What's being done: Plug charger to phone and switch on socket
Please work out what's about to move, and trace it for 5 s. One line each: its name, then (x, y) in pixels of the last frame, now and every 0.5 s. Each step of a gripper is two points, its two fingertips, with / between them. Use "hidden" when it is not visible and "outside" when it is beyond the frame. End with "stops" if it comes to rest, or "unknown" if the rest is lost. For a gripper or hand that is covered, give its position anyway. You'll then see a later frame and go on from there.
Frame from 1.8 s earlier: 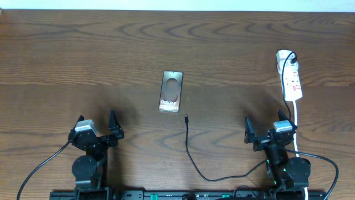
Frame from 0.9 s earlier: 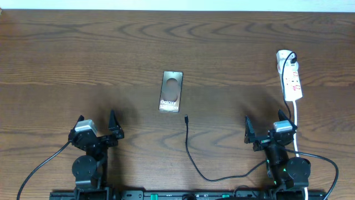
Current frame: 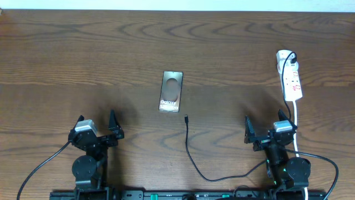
robot's left gripper: (80, 115)/(109, 111) (80, 115)/(109, 111) (80, 115)/(109, 111) (80, 115)/(109, 111) (80, 115)/(109, 111) (77, 115)/(107, 110) (30, 114)/(71, 108) outside/(51, 46) outside (89, 34)/(119, 27) (111, 52)/(112, 52)

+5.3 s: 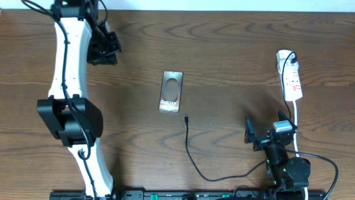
robot's left gripper: (116, 60)/(117, 59) (136, 76)/(138, 75) (152, 90)/(154, 90) (158, 99)/(163, 98) (155, 96)/(160, 96) (147, 87)/(171, 83) (156, 89)/(179, 85) (156, 94)/(180, 90) (157, 95)/(180, 91) (163, 95)/(177, 93) (167, 93)/(168, 93)

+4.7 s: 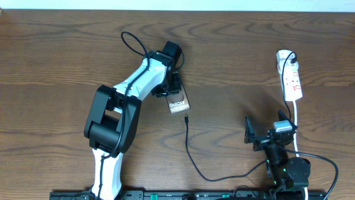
robot's left gripper: (165, 94)/(174, 93) (166, 93)/(170, 93) (166, 93)/(172, 92) (157, 96)/(175, 94) (155, 92)/(178, 85) (163, 93)/(186, 86) (165, 92)/(188, 85) (165, 91)/(188, 84) (163, 94)/(186, 88) (163, 95)/(186, 88) (162, 96)/(185, 91)

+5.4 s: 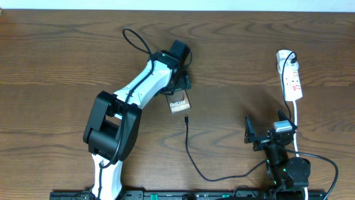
Galaxy smartphone: (176, 92) (176, 92) (176, 92) (176, 92) (177, 92) (178, 93) (179, 98) (179, 96) stops
robot's left gripper: (160, 90)/(184, 86) (160, 85)/(185, 81) (166, 90)/(190, 87) (165, 96)/(188, 93) (169, 99)/(192, 94) (171, 97)/(190, 94) (173, 106)/(191, 103) (170, 96)/(193, 92) stops

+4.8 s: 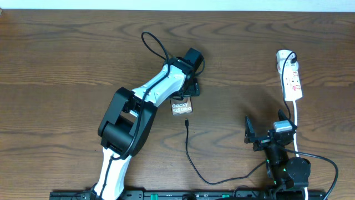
Galaxy smartphone: (180, 94) (180, 94) (179, 93) (180, 92) (189, 95) (195, 96) (198, 95) (201, 94) (205, 94) stops
robot's left gripper: (170, 95)/(192, 93) (171, 96)/(192, 94) (171, 96)/(190, 93) (174, 95)/(191, 90) (186, 98)/(203, 92) (191, 99)/(206, 92) (193, 98)/(209, 92) (197, 98)/(212, 92) (200, 99)/(215, 94) stops
robot's right gripper: (247, 117)/(277, 111) (247, 117)/(277, 111) (247, 117)/(277, 111) (242, 118)/(272, 108) (240, 103)/(268, 94) (224, 91)/(240, 89) (206, 101)/(220, 101) (199, 103)/(210, 103) (204, 100)/(214, 101) (204, 101)/(210, 102) (208, 101)/(208, 101)

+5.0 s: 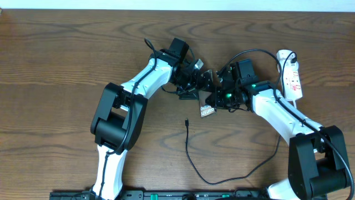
Galaxy smartphone: (207, 94) (209, 85) (213, 70) (212, 64) (211, 58) (214, 57) (216, 57) (205, 56) (185, 57) (178, 63) (177, 63)
robot's left gripper: (201, 98)/(217, 93) (206, 91)/(219, 85) (217, 73)/(219, 71) (219, 65)/(220, 63) (220, 62)/(222, 60) (223, 62)/(223, 62) (227, 62)/(227, 62) (213, 54)/(213, 53) (187, 59)/(188, 59) (185, 63)/(186, 62) (181, 61)/(181, 60)
robot's right gripper: (208, 101)/(208, 101) (209, 94)/(209, 94) (211, 81)/(211, 81) (210, 74)/(210, 74) (209, 70)/(209, 70) (209, 69)/(210, 70) (214, 67)/(215, 68) (214, 75)/(215, 78) (194, 108)/(208, 110) (185, 144)/(195, 142) (188, 144)/(200, 143)

